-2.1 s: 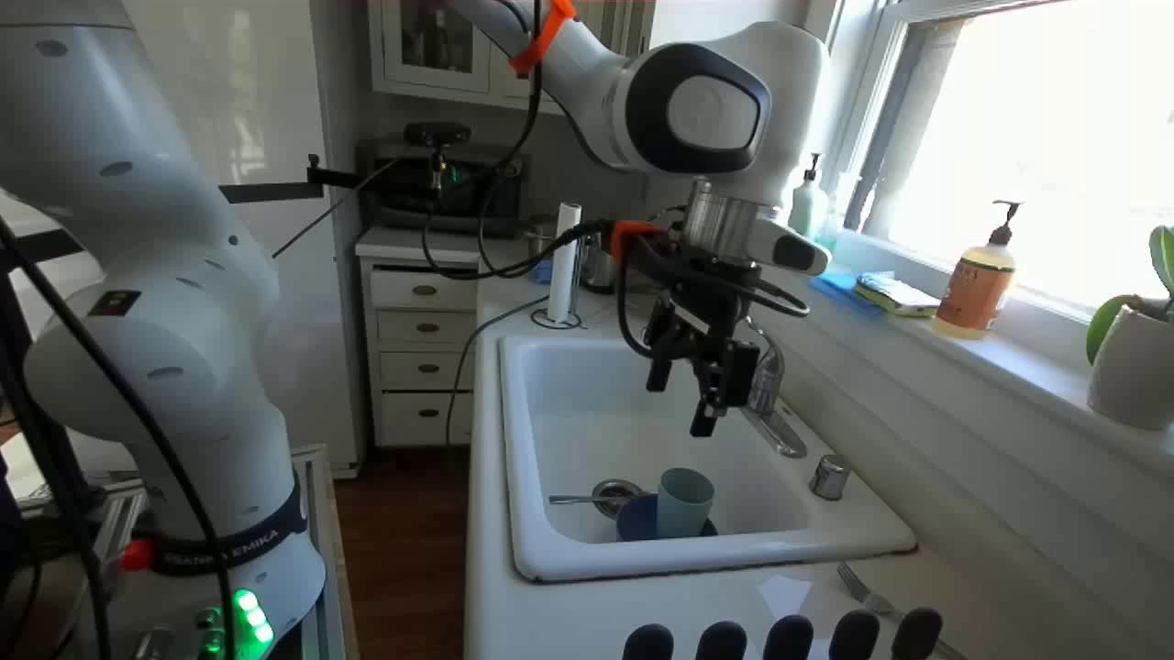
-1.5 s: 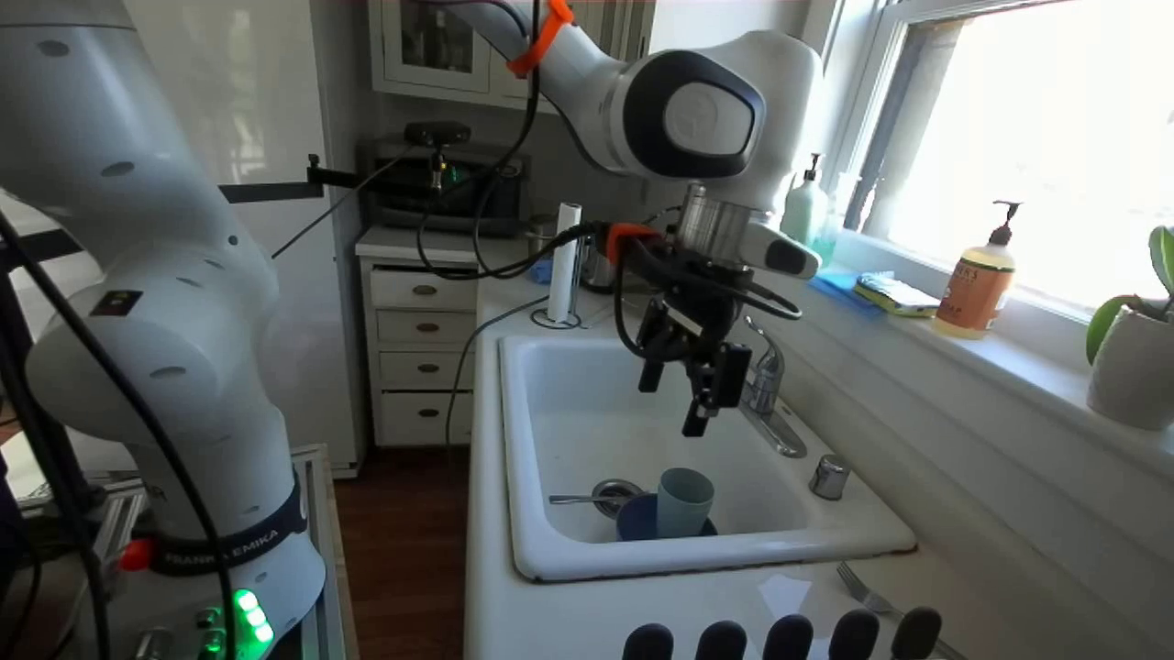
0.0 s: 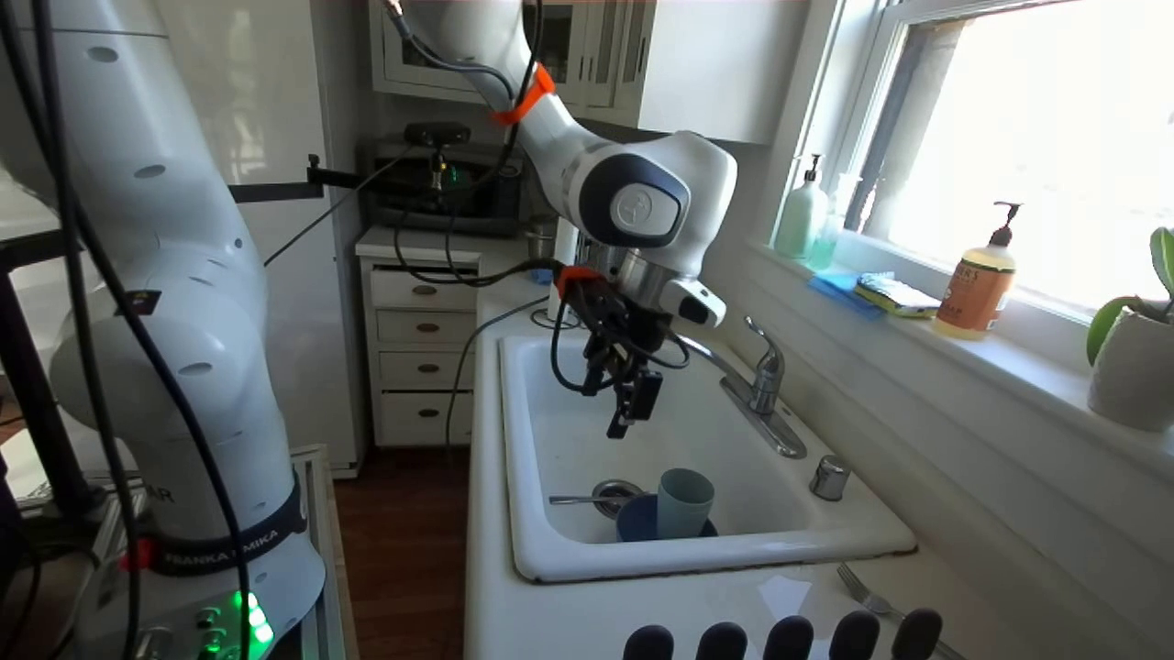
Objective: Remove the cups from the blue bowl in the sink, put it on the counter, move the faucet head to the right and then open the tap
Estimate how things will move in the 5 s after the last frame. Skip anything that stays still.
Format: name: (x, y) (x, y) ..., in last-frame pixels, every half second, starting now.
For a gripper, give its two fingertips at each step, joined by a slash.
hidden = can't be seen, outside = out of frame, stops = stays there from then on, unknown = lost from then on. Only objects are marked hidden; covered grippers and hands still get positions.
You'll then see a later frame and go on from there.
light teal plastic cup: (684, 504) (684, 504) (684, 504) (684, 504) (684, 504) (684, 504) (686, 504) (690, 503) (715, 490) (757, 481) (750, 543)
gripper: (615, 436)/(591, 398) (695, 515)/(681, 468) (735, 518)/(722, 472) (732, 525)/(715, 479) (724, 512)/(707, 467) (706, 528)/(692, 487) (695, 527)/(690, 511) (693, 526)/(692, 523) (731, 507)/(730, 504) (775, 481)/(773, 477) (769, 554)/(768, 550)

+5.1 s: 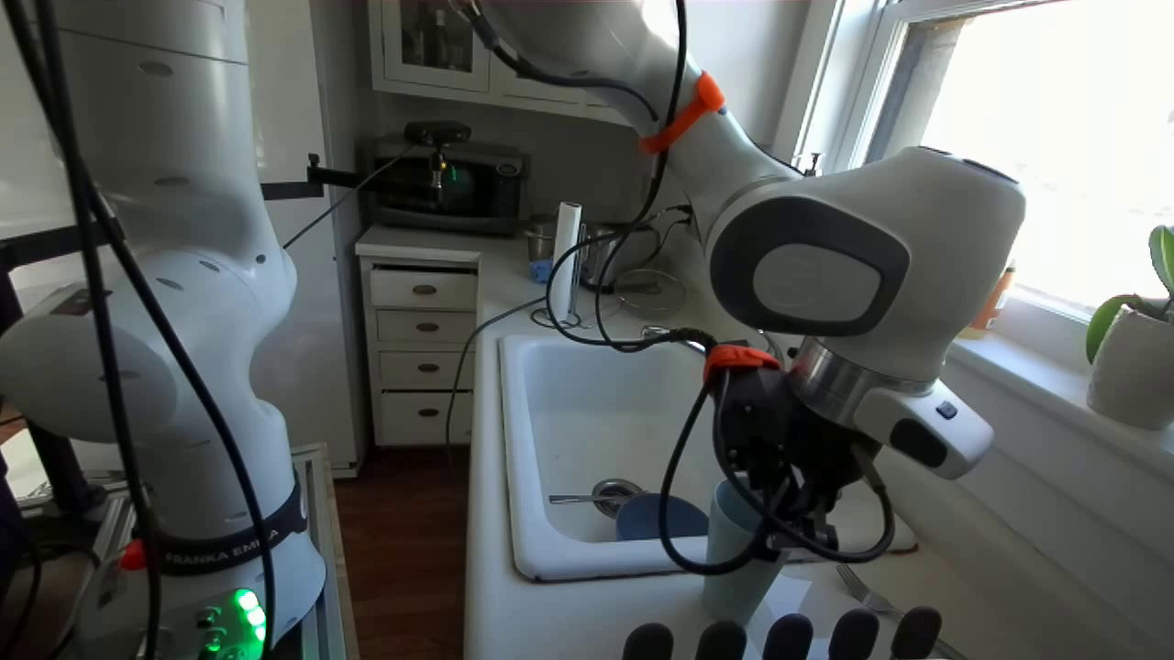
gripper: (763, 560)/(762, 554) (783, 552)/(771, 511) (810, 452)/(775, 404) (789, 411)/(756, 369) (771, 380)/(746, 336) (735, 314)/(712, 271) (705, 314)/(684, 271) (705, 313)/(685, 270) (705, 313)/(684, 270) (706, 321)/(680, 283) (687, 328)/(661, 296)

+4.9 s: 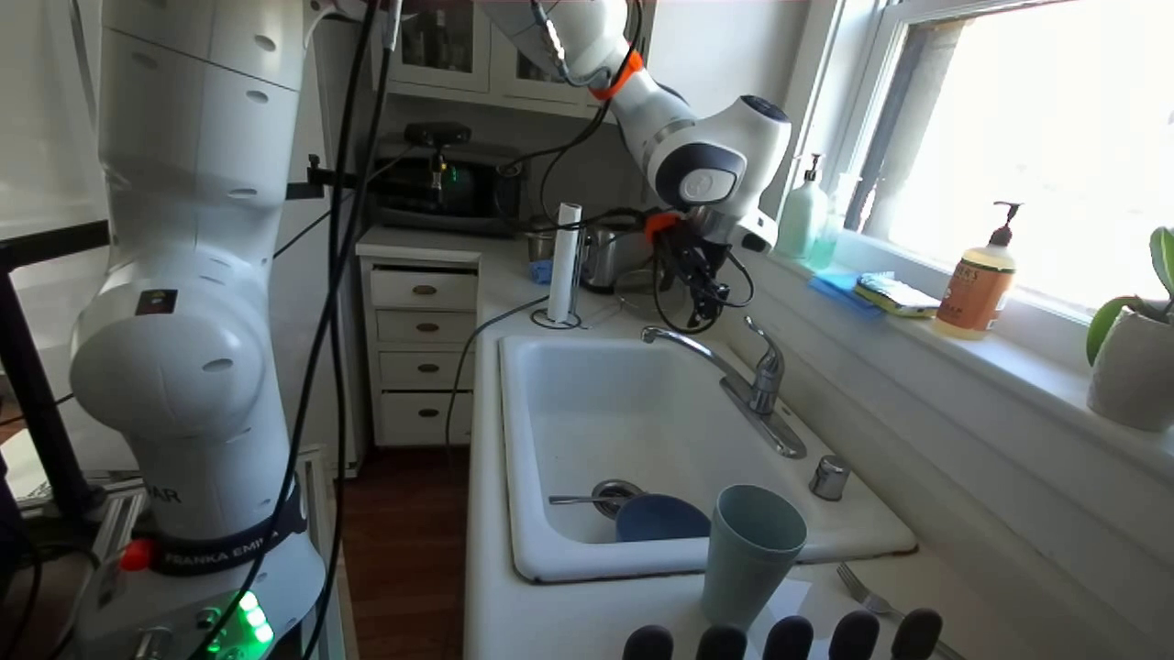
chrome faucet spout: (699, 356) (699, 356) (699, 356) (699, 356) (699, 356) (702, 363) (708, 369) (718, 376) stops
gripper: (692, 326)/(666, 293) (679, 344)/(654, 314) (682, 349)/(657, 320) (675, 364)/(651, 334) (676, 369)/(647, 340) (684, 381)/(652, 353) (697, 395)/(662, 367) (717, 408)/(677, 381) (728, 411)/(685, 386) (729, 413)/(687, 387) (734, 402)/(691, 378)

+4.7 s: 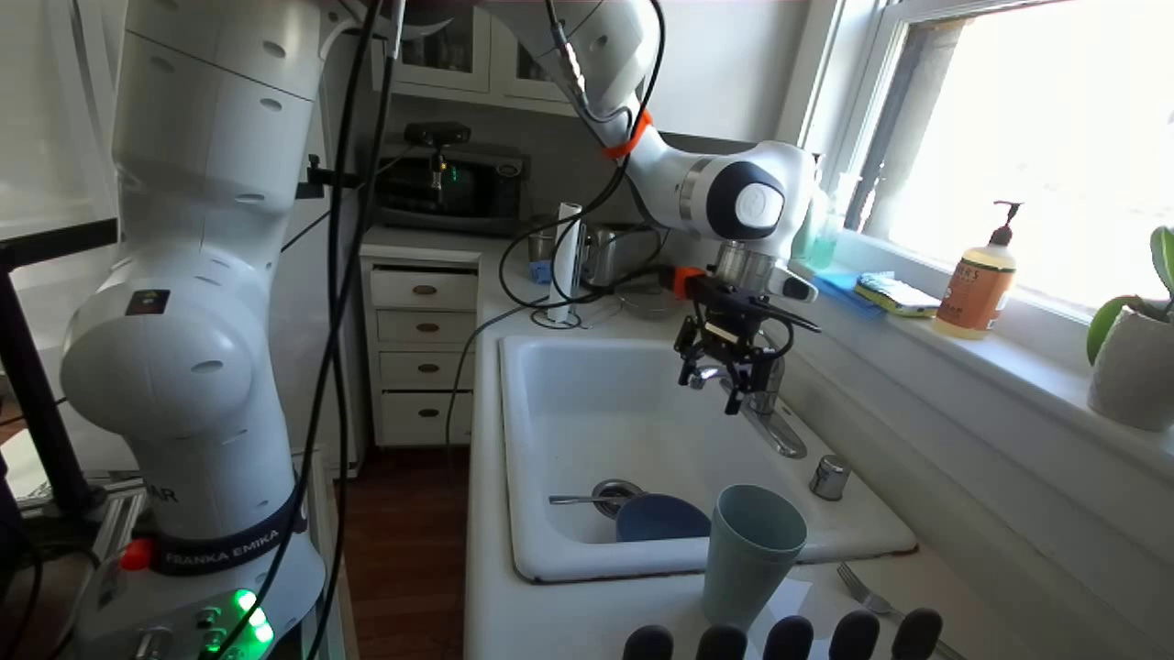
gripper: (730, 413)/(687, 388) (751, 378)/(704, 357) (785, 326)/(738, 311) (768, 313)/(731, 296) (760, 320)/(728, 302) (755, 329)/(734, 316) (754, 333)/(745, 327) (755, 332)/(746, 327) (761, 331)/(751, 326) stops

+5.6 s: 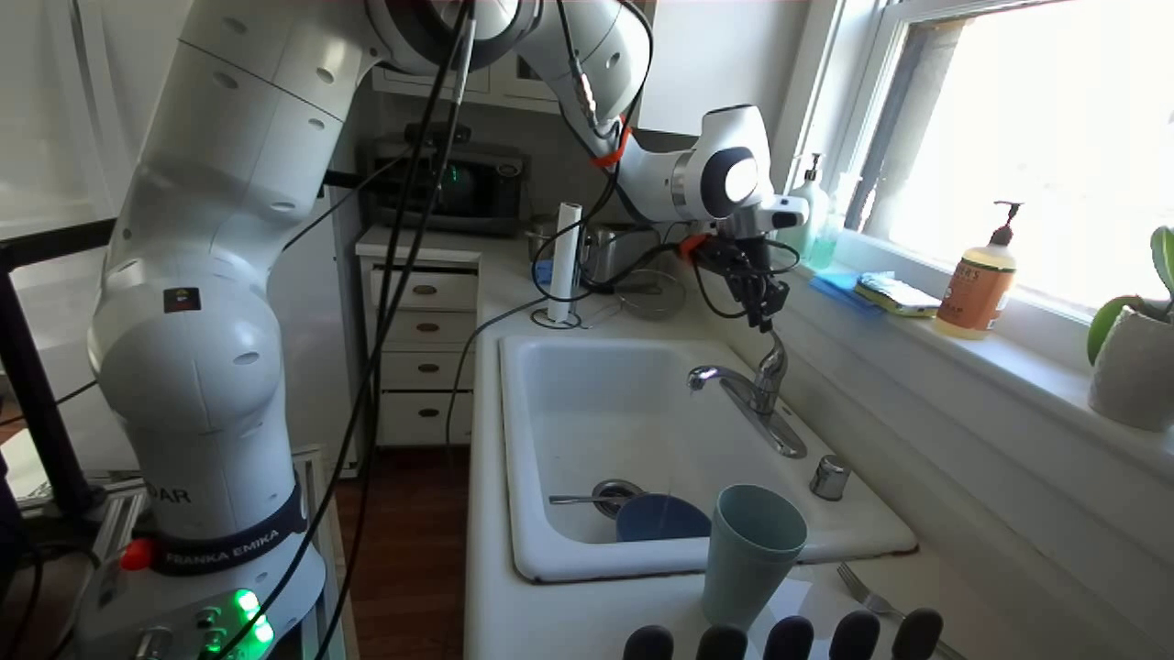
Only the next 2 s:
gripper: (766, 330)/(757, 325) (767, 330)/(757, 325) (769, 311)/(740, 299) (725, 309)/(690, 293) (703, 330)/(666, 311)

